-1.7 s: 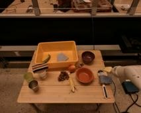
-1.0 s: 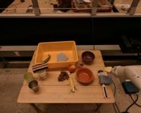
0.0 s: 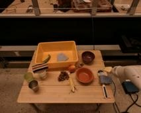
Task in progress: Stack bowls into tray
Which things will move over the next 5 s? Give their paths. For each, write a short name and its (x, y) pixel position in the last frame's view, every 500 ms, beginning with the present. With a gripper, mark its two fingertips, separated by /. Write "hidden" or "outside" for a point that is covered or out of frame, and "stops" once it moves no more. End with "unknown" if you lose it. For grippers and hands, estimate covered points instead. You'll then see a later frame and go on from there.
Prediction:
terracotta bowl: (85, 76) (85, 76) (85, 76) (85, 76) (85, 76) (85, 76) (85, 76) (85, 76) (84, 75) (82, 75) (84, 75)
robot's right gripper: (113, 75)/(103, 69) (113, 75)/(103, 69) (111, 70)/(100, 65) (103, 64)/(93, 60) (102, 68)/(92, 64) (100, 71)/(91, 67) (98, 76)/(89, 72) (97, 77)/(87, 74) (95, 80)/(85, 76) (90, 79)/(86, 77) (91, 78)/(90, 77)

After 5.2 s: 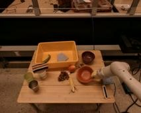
terracotta bowl: (85, 75) (91, 66) (90, 59) (90, 52) (88, 53) (87, 54) (87, 56) stops
robot's right gripper: (93, 76)/(92, 76) (98, 68)/(98, 68) (100, 59)/(100, 58) (96, 54)/(96, 53) (94, 55)/(94, 55) (95, 59)/(91, 54) (97, 61)/(90, 53) (98, 62)/(89, 54) (97, 62)/(86, 55) (97, 62)/(87, 56) (93, 61)/(89, 59)

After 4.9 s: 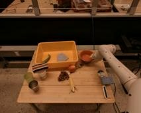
terracotta bowl: (87, 56) (87, 58) (89, 55) (91, 53) (89, 54) (87, 56) (87, 58) (87, 59) stops
dark purple bowl: (87, 58) (87, 59) (89, 57) (86, 59) (86, 59) (86, 59) (86, 60) (86, 61) stops
robot's right gripper: (94, 62)/(89, 58) (93, 60)/(92, 60) (95, 58)/(94, 58) (96, 57)/(95, 56) (96, 58)/(94, 56) (96, 61)/(89, 55) (97, 63)/(87, 56) (97, 62)/(86, 57) (97, 63)/(86, 57) (92, 65)/(88, 62) (91, 64)/(90, 64)

